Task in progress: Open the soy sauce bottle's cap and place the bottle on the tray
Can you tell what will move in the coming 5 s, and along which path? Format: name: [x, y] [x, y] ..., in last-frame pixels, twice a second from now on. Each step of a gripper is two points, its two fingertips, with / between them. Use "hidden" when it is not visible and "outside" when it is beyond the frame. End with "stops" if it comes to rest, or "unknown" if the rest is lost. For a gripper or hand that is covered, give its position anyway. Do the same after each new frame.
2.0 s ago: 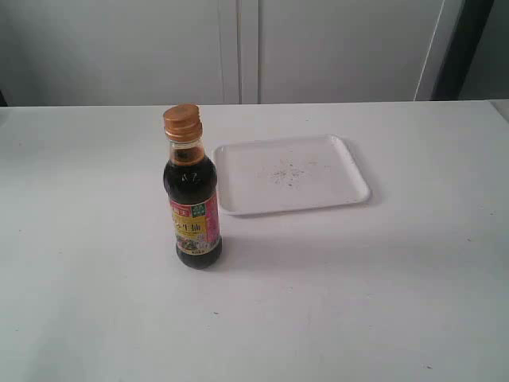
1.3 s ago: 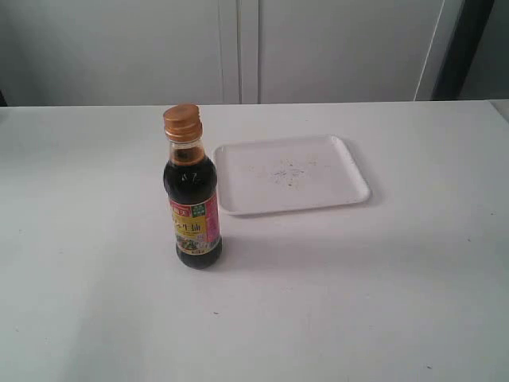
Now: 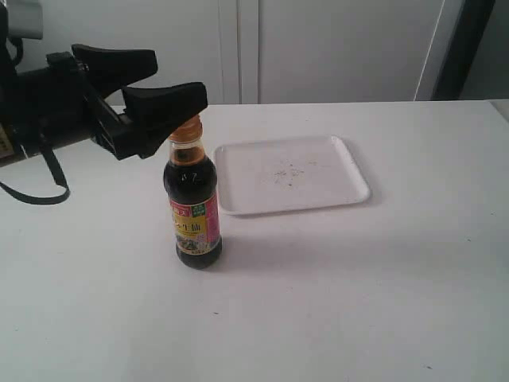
robot's left gripper: [161, 63]/[208, 89] [181, 103]/[224, 133] [193, 140]/[231, 169] [198, 169]/[234, 199] [203, 185]/[228, 207] [203, 184]/[227, 207] [205, 185]/[228, 211] stops
robot's right gripper: outside outside outside outside outside outside outside outside outside [505, 58]/[505, 58] [371, 152]/[371, 152]

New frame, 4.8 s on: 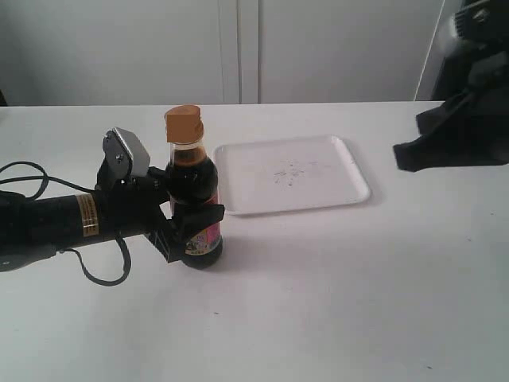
robot's right gripper: [422, 122]/[422, 122] [317, 180]/[317, 179] [259, 131]/[259, 131] [252, 125]/[253, 125] [232, 123]/[232, 123] [209, 116]/[209, 116] [199, 115]/[199, 115] [163, 64]/[163, 64] [221, 63]/[221, 63] [310, 142]/[310, 142] [398, 133]/[398, 133]

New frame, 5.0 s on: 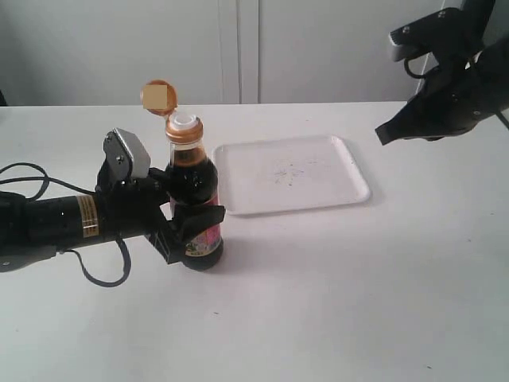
soy sauce bottle with orange flip cap: [192, 193] [192, 148] [230, 120] [253, 116] [272, 117] [277, 119] stops
robot's left gripper: [205, 184]/[228, 211] [204, 143]/[230, 166] [237, 110]/[266, 132] [263, 102]/[294, 119] [279, 109]/[309, 125] [279, 115]/[309, 128] [273, 109]/[316, 126] [273, 93]/[319, 111] [266, 32]/[319, 52] outside outside
robot's right gripper: [398, 133]/[398, 133] [396, 131]/[396, 131] [406, 137]/[406, 137] [426, 153]/[426, 153] [425, 156]/[425, 156] [424, 156]/[424, 156] [424, 155]/[424, 155] [424, 155]/[424, 155] [424, 155]/[424, 155] [424, 156]/[424, 156] [437, 136]/[437, 136]

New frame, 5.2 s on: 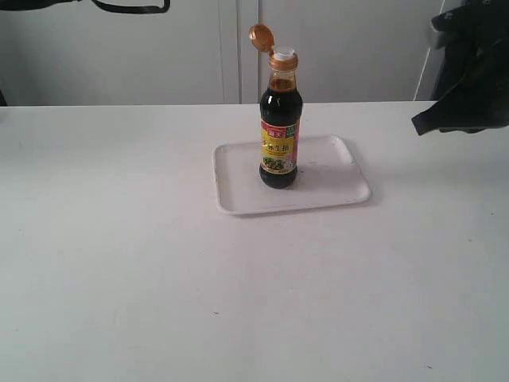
robot's right gripper: [438, 127]/[438, 127] [445, 109]/[445, 108] [445, 103]/[445, 103] [461, 141]/[461, 141] [478, 141]/[478, 141] outside outside outside outside stops

